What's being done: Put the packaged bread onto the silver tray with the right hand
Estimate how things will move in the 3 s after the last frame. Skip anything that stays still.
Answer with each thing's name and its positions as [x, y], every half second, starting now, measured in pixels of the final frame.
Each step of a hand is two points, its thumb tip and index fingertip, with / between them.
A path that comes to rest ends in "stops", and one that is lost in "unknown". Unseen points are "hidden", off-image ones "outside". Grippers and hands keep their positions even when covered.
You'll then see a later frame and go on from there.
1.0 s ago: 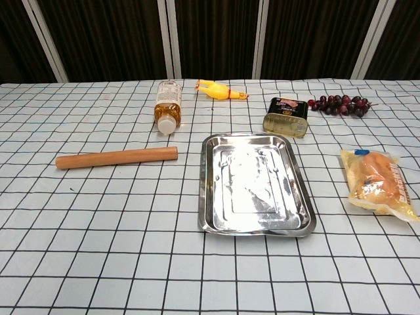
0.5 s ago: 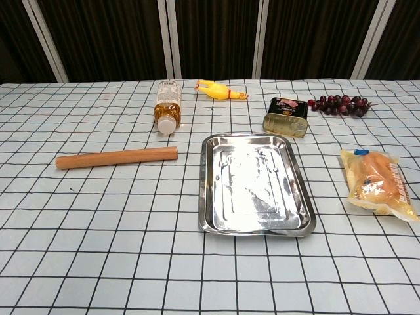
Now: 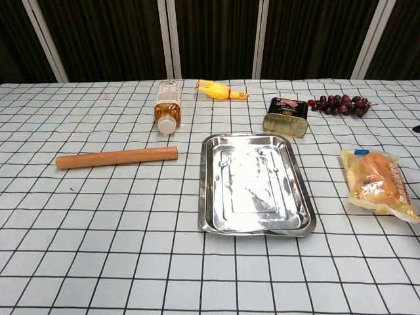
packaged bread in yellow wrapper: [378, 183] [375, 181] [387, 182] [376, 159] [274, 162] [262, 173] [263, 174]
right five-fingered robot hand: [419, 197]/[413, 129] [387, 215]/[356, 151] [381, 205]/[371, 168] [362, 176]/[359, 142] [261, 179]/[257, 148] [276, 189]/[245, 118] [337, 179]/[301, 90]

